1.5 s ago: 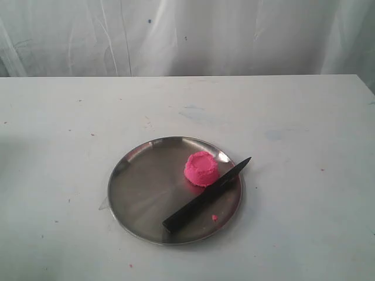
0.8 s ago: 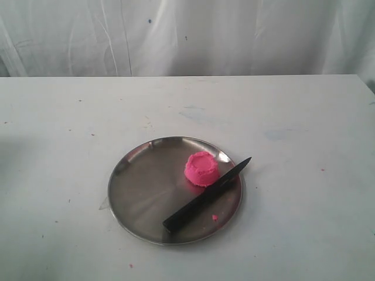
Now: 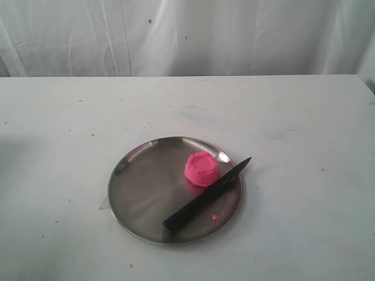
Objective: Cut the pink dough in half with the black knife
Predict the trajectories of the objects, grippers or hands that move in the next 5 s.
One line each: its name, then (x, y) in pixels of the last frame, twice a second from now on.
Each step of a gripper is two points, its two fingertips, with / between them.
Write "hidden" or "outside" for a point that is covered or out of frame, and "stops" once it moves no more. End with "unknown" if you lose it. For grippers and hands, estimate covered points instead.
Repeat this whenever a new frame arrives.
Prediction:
robot's right gripper: outside outside outside (275, 186)/(275, 186) (240, 214)/(240, 214) (204, 220)/(204, 220) (201, 202)/(201, 202) (238, 125)/(238, 125) (266, 124)/(266, 124) (196, 193)/(217, 206) (189, 203)/(211, 216)

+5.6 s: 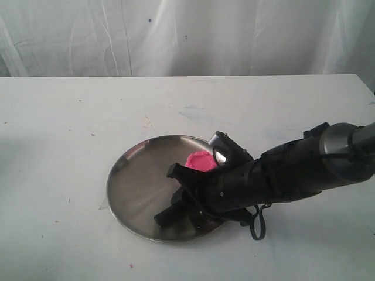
robot's right gripper: (173, 206)/(192, 218) (188, 211)/(191, 213) (189, 196)/(193, 197) (161, 139)/(178, 119) (187, 114)/(205, 95) (238, 190)/(260, 176) (196, 190)/(236, 190) (156, 177)/(190, 194) (158, 188)/(187, 205) (164, 190)/(192, 205) (181, 198)/(198, 205)

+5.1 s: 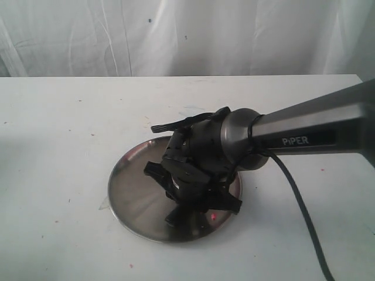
black knife: (199, 188) (208, 178) (207, 179) (208, 185) (211, 174) (198, 178) (170, 203) (166, 214) (169, 214) stops
robot's right gripper: (184, 198)/(200, 205) (206, 189)/(219, 192) (201, 187)/(214, 187) (207, 202)/(220, 199) (216, 184)/(229, 180) (208, 186)/(219, 176) (175, 222)/(184, 211) (173, 231)/(183, 221) (173, 231)/(196, 209) (163, 218)/(188, 208) (166, 243)/(189, 234)

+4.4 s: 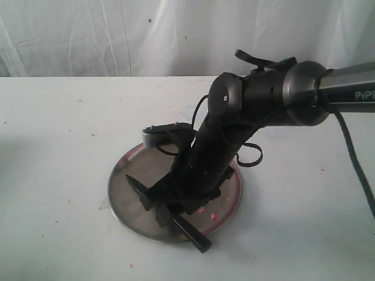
black knife: (169, 214) (168, 212) (167, 210) (178, 192) (201, 166) (220, 148) (225, 141) (224, 143) (220, 151) (217, 152) (218, 155)
robot's left gripper: outside outside outside outside outside outside outside outside outside (46, 145)/(49, 145) (94, 118)/(95, 118)
robot's right gripper: (157, 223)/(183, 212) (166, 243)/(190, 233) (171, 236)/(182, 232) (177, 212)/(187, 206) (218, 181)/(227, 172) (244, 167)/(251, 155) (242, 156)/(249, 145) (242, 163)/(249, 152) (242, 169)/(248, 157) (239, 167)/(244, 155) (243, 174)/(248, 162)

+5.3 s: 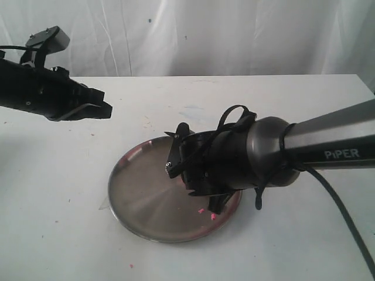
black knife: (216, 156) (220, 163) (221, 165) (221, 166) (221, 166) (222, 166) (222, 166) (223, 166) (225, 166) (226, 166) (227, 167)
robot's left gripper: (109, 113)/(111, 113) (138, 111)/(139, 110) (156, 118)/(158, 118) (175, 131)/(177, 131) (178, 131)/(179, 131) (183, 146)/(184, 145) (183, 148)/(185, 148) (181, 152)/(182, 152) (178, 138)/(179, 137) (184, 145)/(185, 145) (186, 150)/(188, 149)
robot's right gripper: (239, 167)/(243, 155) (245, 179)/(249, 167) (242, 180)/(246, 167) (242, 180)/(246, 167) (241, 180)/(245, 167) (241, 180)/(245, 167) (243, 177)/(246, 164) (244, 177)/(248, 164) (245, 180)/(248, 167) (248, 179)/(251, 165) (252, 177)/(254, 164)

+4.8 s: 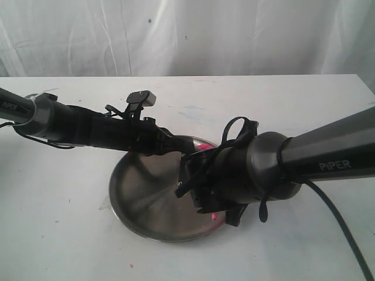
black knife: (226, 166) (229, 168) (231, 170) (231, 174) (229, 181) (230, 184) (235, 186) (244, 189) (248, 191) (245, 193) (244, 195)
pink dough: (204, 160) (205, 161) (205, 162) (204, 165) (199, 172) hidden hidden hidden hidden hidden (195, 190)
robot's left gripper: (185, 146)/(186, 146) (186, 150)/(187, 150) (183, 127)/(185, 127) (181, 133)/(182, 133) (181, 133)/(182, 134) (174, 131)/(175, 131) (164, 132)/(165, 132) stops
robot's right gripper: (250, 178)/(253, 165) (252, 177)/(254, 163) (258, 180)/(259, 167) (259, 187)/(260, 173) (260, 196)/(261, 182) (257, 196)/(258, 182) (268, 198)/(269, 183) (280, 201)/(281, 187) (284, 202)/(285, 188) (278, 206)/(279, 192) (278, 211)/(279, 196)

